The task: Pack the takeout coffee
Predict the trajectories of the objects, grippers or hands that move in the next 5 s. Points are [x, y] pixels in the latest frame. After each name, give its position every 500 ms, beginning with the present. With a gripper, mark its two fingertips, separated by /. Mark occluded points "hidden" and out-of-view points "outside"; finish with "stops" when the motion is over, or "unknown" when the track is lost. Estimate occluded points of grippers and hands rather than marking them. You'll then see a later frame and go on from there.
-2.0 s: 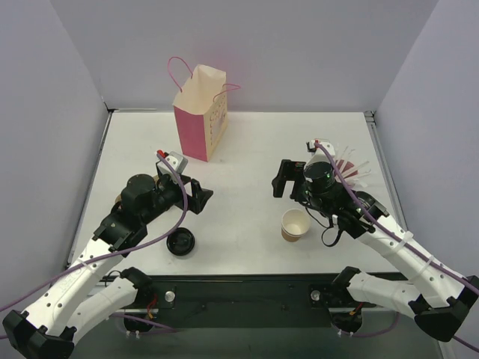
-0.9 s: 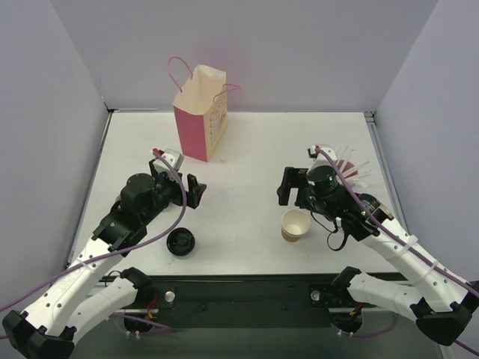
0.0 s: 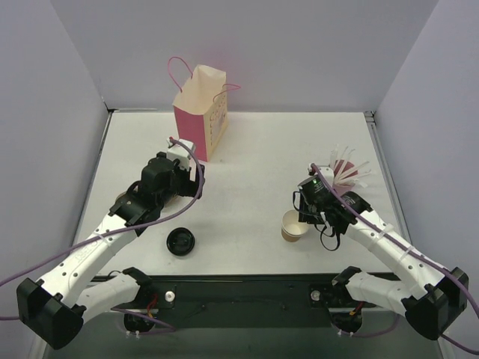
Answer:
inner brown paper cup: [295, 225] [295, 225] [298, 221] [302, 217] [300, 201] [267, 198] [251, 205] stops
outer brown paper cup: [295, 227] [295, 227] [298, 222] [302, 220] stops
robot's left gripper: [180, 171]/[204, 179] [183, 172]/[207, 182] [184, 172]/[208, 182] [186, 172]/[210, 183] [186, 172]/[209, 182] [174, 182]/[199, 188] [174, 208]/[195, 209] [182, 225]/[199, 225] [184, 233]/[198, 233] [189, 237]/[194, 237] [195, 229]/[197, 229]
robot's right gripper: [304, 215]/[312, 216] [307, 220]/[311, 221] [312, 217]/[312, 218] [318, 215]/[318, 216] [317, 205]/[318, 205] [284, 192]/[285, 192] [263, 203]/[263, 203] [263, 201]/[269, 201] [269, 197]/[275, 198] [272, 198]/[278, 199] [274, 197]/[281, 197]

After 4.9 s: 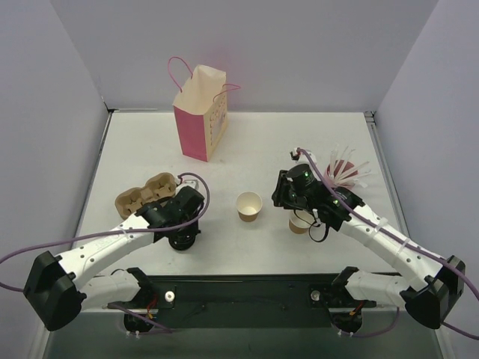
black cup lid: [182, 235] [208, 220] [227, 214] [233, 216] [233, 216] [233, 218] [233, 219] [222, 225] [170, 257] [157, 265] [153, 267]
robot's left gripper: [194, 230]/[197, 230] [216, 220]/[218, 221] [230, 215]/[230, 216] [233, 219]/[233, 220] [233, 219]/[233, 220] [232, 221]/[232, 222] [231, 222]/[231, 223] [232, 223]/[232, 223] [224, 208]/[228, 208] [160, 235]/[175, 225] [151, 260]/[160, 249]
robot's right gripper: [274, 197]/[281, 197] [259, 208]/[264, 207] [249, 207]/[251, 204] [245, 212]/[246, 207] [239, 218]/[240, 211] [240, 216]/[242, 208] [238, 215]/[239, 208] [236, 216]/[236, 209] [242, 205]/[246, 201] [258, 209]/[264, 206] [259, 212]/[265, 208]

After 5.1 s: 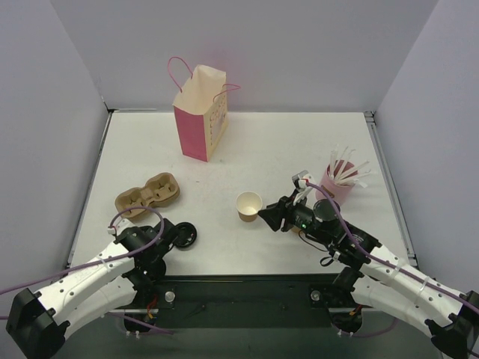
black cup lid: [153, 267] [153, 267] [157, 263] [188, 234] [213, 221] [222, 217] [222, 217] [222, 217] [241, 183] [257, 194] [251, 198]
robot's left gripper: [151, 262]/[160, 251] [158, 263]/[165, 254] [162, 257]/[165, 254] [192, 232]/[194, 231] [223, 221]/[223, 223] [221, 222]/[220, 224] [222, 221]/[221, 223] [221, 223]/[220, 225] [206, 208]/[214, 220] [182, 205]/[205, 211] [169, 207]/[193, 214]
robot's right gripper: [259, 211]/[265, 208] [261, 212]/[267, 208] [260, 211]/[266, 207] [254, 207]/[260, 203] [239, 213]/[242, 210] [235, 212]/[236, 211] [229, 219]/[230, 218] [227, 217]/[227, 217] [249, 186]/[249, 186] [268, 189]/[268, 189] [257, 190]/[257, 190]

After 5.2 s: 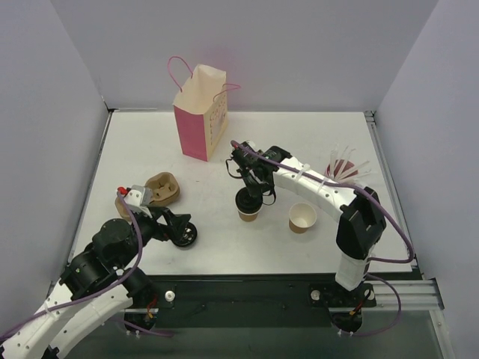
robot's left gripper: [166, 208]/[191, 214] [166, 209]/[190, 215] [166, 209]/[190, 216] [166, 209]/[191, 216] [168, 210]/[192, 217] [188, 208]/[211, 213] [218, 199]/[233, 200] [228, 200]/[242, 202] [229, 200]/[242, 201] [227, 200]/[240, 200] [221, 182]/[239, 184]

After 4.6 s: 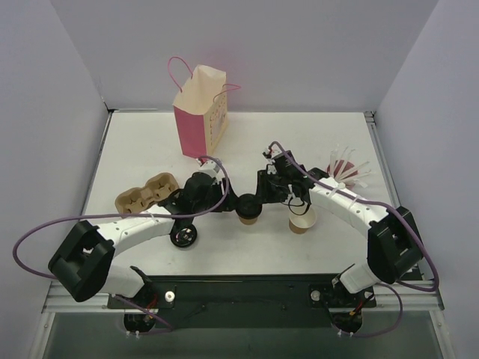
inner brown paper cup: [249, 209] [249, 209] [249, 207] [252, 202] [283, 172] [291, 160] stops
black cup lid: [249, 206] [249, 205] [249, 203] [252, 198] [283, 167] [292, 154] stops
robot's left gripper: [226, 200]/[240, 200] [214, 181]/[233, 185] [171, 189]/[195, 196] [163, 192]/[187, 198] [162, 192]/[187, 198] [162, 192]/[187, 199] [162, 190]/[189, 195] [159, 161]/[184, 154] [151, 123]/[164, 105] [180, 124]/[189, 108] [188, 120]/[195, 107]
robot's right gripper: [256, 201]/[261, 201] [252, 195]/[265, 193] [257, 197]/[263, 196] [259, 196]/[260, 196] [294, 157]/[294, 157] [301, 153]/[305, 153] [301, 144]/[311, 146] [292, 184]/[302, 183] [305, 210]/[313, 210] [311, 212]/[320, 212] [308, 207]/[317, 207]

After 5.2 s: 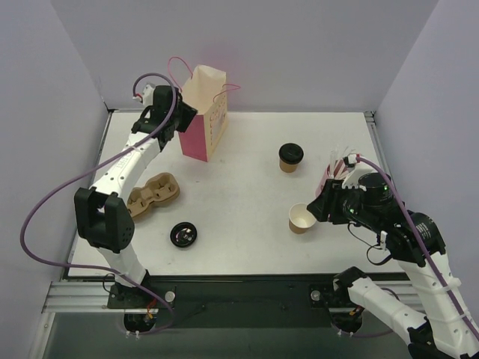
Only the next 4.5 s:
pink and cream paper bag: [201, 114] [200, 113] [212, 120] [226, 160] [239, 173] [247, 187] stops
robot's left gripper: [190, 118]/[195, 109] [190, 115]/[190, 115] [198, 121]/[198, 121] [197, 159]/[197, 159] [210, 179]/[210, 179] [209, 183]/[214, 181] [173, 156]/[189, 151] [135, 189]/[152, 181] [137, 195]/[154, 187] [139, 199]/[155, 192]
robot's right gripper: [308, 207]/[318, 206] [310, 206]/[320, 206] [320, 194]/[331, 195] [318, 174]/[328, 175] [315, 168]/[326, 169] [318, 167]/[329, 169] [316, 172]/[326, 173] [318, 194]/[329, 194] stops

